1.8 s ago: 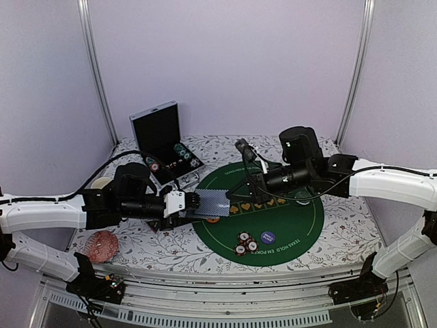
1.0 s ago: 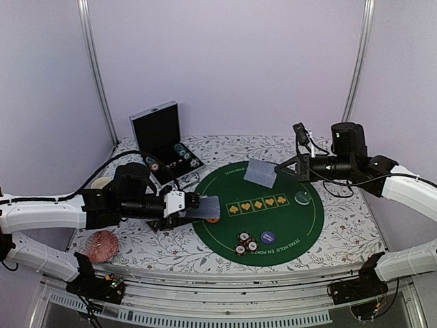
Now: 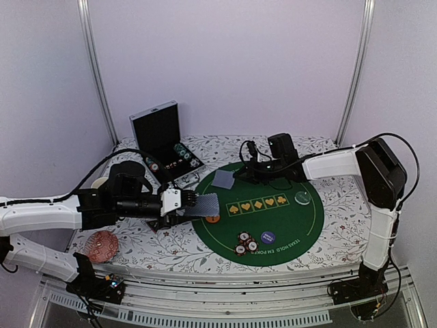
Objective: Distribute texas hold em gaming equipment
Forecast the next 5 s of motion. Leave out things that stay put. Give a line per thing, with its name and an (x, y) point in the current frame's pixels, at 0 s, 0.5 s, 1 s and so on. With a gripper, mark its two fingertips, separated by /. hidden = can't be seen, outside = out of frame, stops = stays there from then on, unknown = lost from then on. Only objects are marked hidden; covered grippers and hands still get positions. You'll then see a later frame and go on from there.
blue-backed playing card: (223, 179) (232, 189) (250, 192) (262, 194) (254, 201) (233, 211) (213, 221) (200, 225) (223, 219) (246, 213) (247, 214)
robot's right gripper: (234, 176)/(234, 176) (242, 186)/(242, 186) (262, 187)/(262, 187) (276, 191)/(276, 191) (274, 195)/(274, 195) (258, 205)/(258, 205) (224, 215)/(224, 215) (206, 218)/(207, 218) (205, 219)/(205, 219) (230, 213)/(230, 213) (264, 209)/(264, 210)

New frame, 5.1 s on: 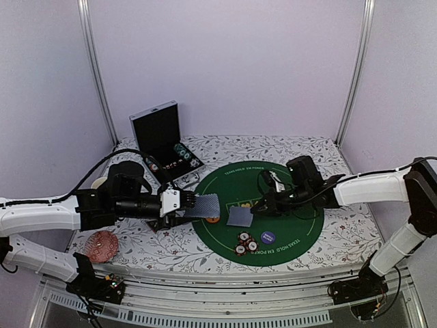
blue-backed playing card: (240, 217) (203, 223) (195, 227) stops
robot's left gripper: (200, 202)/(200, 218) (200, 202)/(201, 218) (200, 202)/(201, 219) (200, 202)/(201, 219) (200, 203)/(201, 220) (200, 204)/(201, 221) (201, 199)/(202, 227) stops
robot's right gripper: (251, 211)/(251, 212) (206, 214)/(206, 214) (204, 211)/(219, 215) (234, 181)/(249, 177) (211, 208)/(221, 201) (202, 212)/(204, 211) (202, 212)/(203, 211) (203, 212)/(203, 211) (203, 212)/(203, 211) (203, 212)/(203, 211) (205, 210)/(209, 208)

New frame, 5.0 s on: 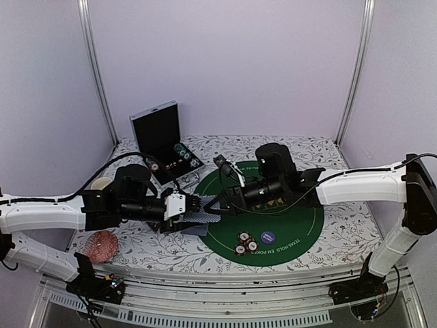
blue-backed playing card: (202, 208) (205, 208) (208, 206) (210, 205) (216, 203) (224, 203) (246, 210) (273, 219) (290, 226) stops
robot's right gripper: (205, 210)/(209, 208) (209, 209)/(215, 205) (210, 209)/(216, 204) (212, 205)/(217, 201) (218, 201)/(221, 199) (224, 201)/(224, 201) (248, 191)/(248, 191) (292, 214)/(292, 214) (291, 221)/(297, 223) (287, 197)/(309, 201) (218, 206)/(230, 191)

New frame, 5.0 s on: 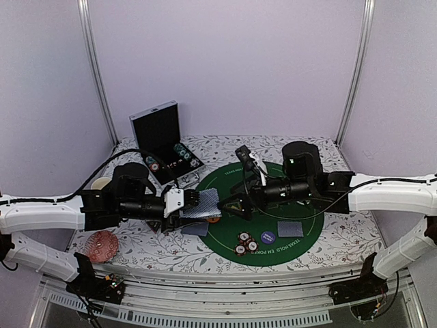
deck of blue-backed cards: (201, 204) (201, 204) (201, 204) (201, 204) (202, 204) (203, 201) (203, 196) (201, 188) (197, 182) stops
blue-backed playing card: (202, 202) (204, 201) (208, 200) (212, 198) (216, 195) (220, 189) (251, 161) (232, 193) (194, 218) (195, 223) (195, 226)
robot's left gripper: (203, 204)/(204, 221) (203, 205)/(204, 221) (203, 205)/(204, 221) (203, 205)/(205, 221) (204, 205)/(205, 221) (205, 203)/(207, 218) (204, 198)/(207, 213) (200, 191)/(204, 205) (197, 186)/(201, 200) stops
robot's right gripper: (218, 206)/(230, 191) (208, 202)/(221, 190) (214, 198)/(225, 187) (218, 195)/(222, 191) (222, 192)/(223, 192) (227, 186)/(227, 186) (251, 157)/(251, 157) (245, 190)/(245, 191) (200, 215)/(200, 216) (199, 219)/(200, 221) (197, 216)/(203, 227)

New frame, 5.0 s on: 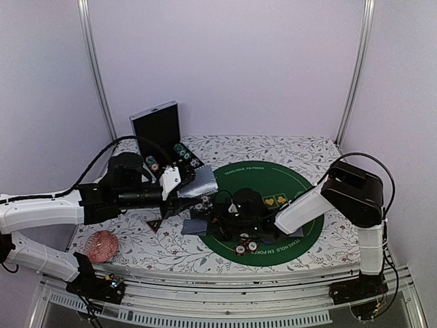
deck of blue-backed cards: (197, 182) (197, 182) (198, 185) (199, 188) (198, 189) (198, 190) (198, 191) (196, 194) stops
robot's left gripper: (197, 185)/(201, 199) (197, 185)/(201, 199) (199, 188)/(202, 202) (200, 190)/(202, 205) (200, 191)/(202, 206) (200, 190)/(203, 208) (191, 175)/(198, 211) (190, 180)/(195, 215) (193, 191)/(196, 215) stops
robot's right gripper: (197, 216)/(204, 228) (205, 196)/(218, 216) (240, 168)/(256, 168) (209, 179)/(222, 171) (202, 195)/(208, 192) (202, 196)/(203, 196) (202, 197)/(203, 197) (198, 202)/(199, 202) stops

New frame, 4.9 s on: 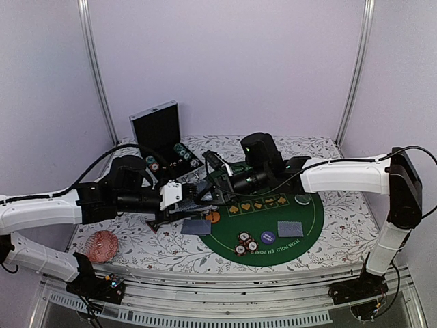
deck of blue-backed cards: (195, 195) (196, 191) (200, 184) (201, 181) (201, 181) (200, 185) (200, 202) (201, 239) (202, 247) (203, 254) (203, 256)
robot's left gripper: (195, 194)/(197, 213) (190, 179)/(196, 214) (177, 156)/(188, 184) (177, 177)/(185, 187) (189, 185)/(191, 190) (194, 190)/(194, 191) (192, 205)/(193, 206) (194, 245)/(195, 246) (193, 259)/(194, 259) (197, 256)/(198, 257) (197, 250)/(201, 252)
robot's right gripper: (195, 203)/(198, 204) (196, 200)/(197, 200) (204, 188)/(204, 188) (205, 186)/(206, 186) (204, 187)/(204, 187) (203, 188)/(204, 186) (214, 205)/(220, 198) (217, 222)/(225, 213) (206, 247)/(214, 237) (208, 250)/(212, 246) (210, 248)/(211, 248)

